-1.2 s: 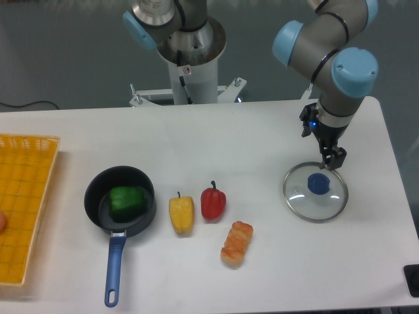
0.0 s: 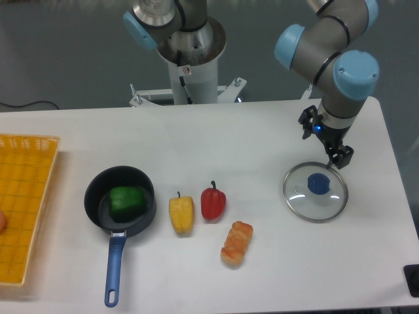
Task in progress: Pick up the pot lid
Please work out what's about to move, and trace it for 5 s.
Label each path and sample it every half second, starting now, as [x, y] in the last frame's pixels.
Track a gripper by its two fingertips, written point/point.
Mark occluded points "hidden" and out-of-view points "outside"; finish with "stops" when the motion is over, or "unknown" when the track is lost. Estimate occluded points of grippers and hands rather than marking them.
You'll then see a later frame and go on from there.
gripper: [328, 165]/[307, 138] [335, 178]/[310, 154] [329, 196]/[306, 171] [336, 192]/[309, 169] [330, 188]/[300, 169] [333, 188]/[303, 170] [333, 190]/[303, 173] [333, 194]/[303, 176] [333, 195]/[305, 178] [331, 195]/[306, 180] [328, 194]/[308, 181]

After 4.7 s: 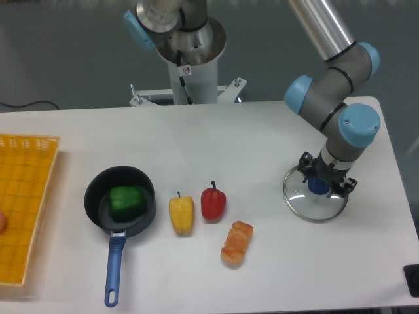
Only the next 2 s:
glass pot lid with blue knob: [316, 192] [317, 191] [318, 191] [319, 188] [317, 181]
gripper: [329, 194]/[306, 180] [327, 193]/[308, 182] [327, 192]/[309, 182] [329, 188]/[311, 177] [327, 181]/[308, 170]

